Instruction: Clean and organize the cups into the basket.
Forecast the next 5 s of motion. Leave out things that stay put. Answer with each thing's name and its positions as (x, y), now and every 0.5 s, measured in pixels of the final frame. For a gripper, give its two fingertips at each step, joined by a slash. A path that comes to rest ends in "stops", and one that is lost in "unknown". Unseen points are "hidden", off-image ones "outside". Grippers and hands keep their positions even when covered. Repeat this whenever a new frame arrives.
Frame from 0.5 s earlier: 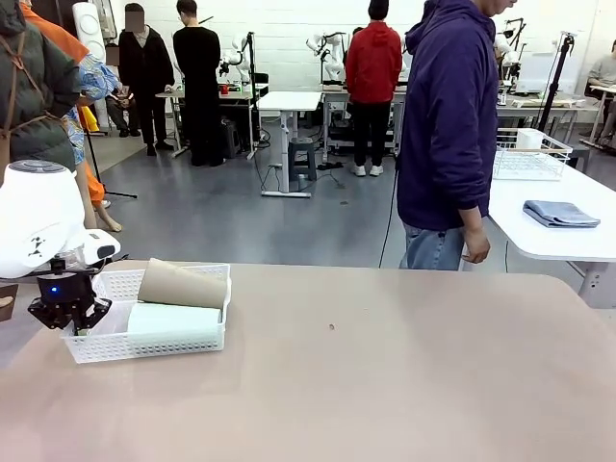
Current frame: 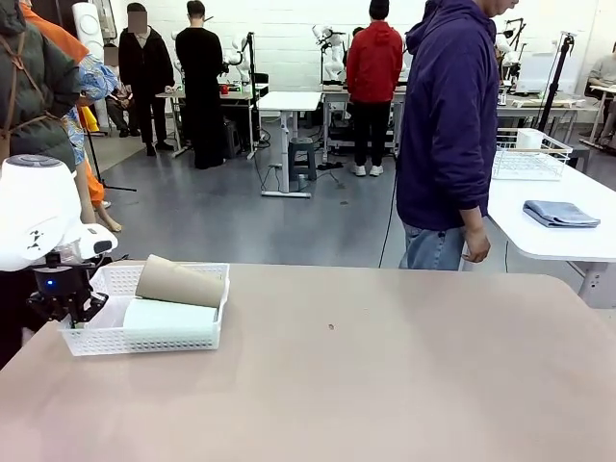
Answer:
white plastic basket: (147, 309) (140, 306) (133, 303) stops
beige cup: (179, 283) (171, 280) (164, 277) stops
pale mint cup: (169, 320) (160, 318) (150, 315) stops
robot's left gripper: (76, 333)/(74, 333) (65, 322)/(63, 321) (77, 323)/(46, 318) (77, 323)/(43, 317) (79, 320)/(36, 313) (64, 302)/(15, 301) (16, 281)/outside (12, 283)/outside (11, 285)/outside outside outside

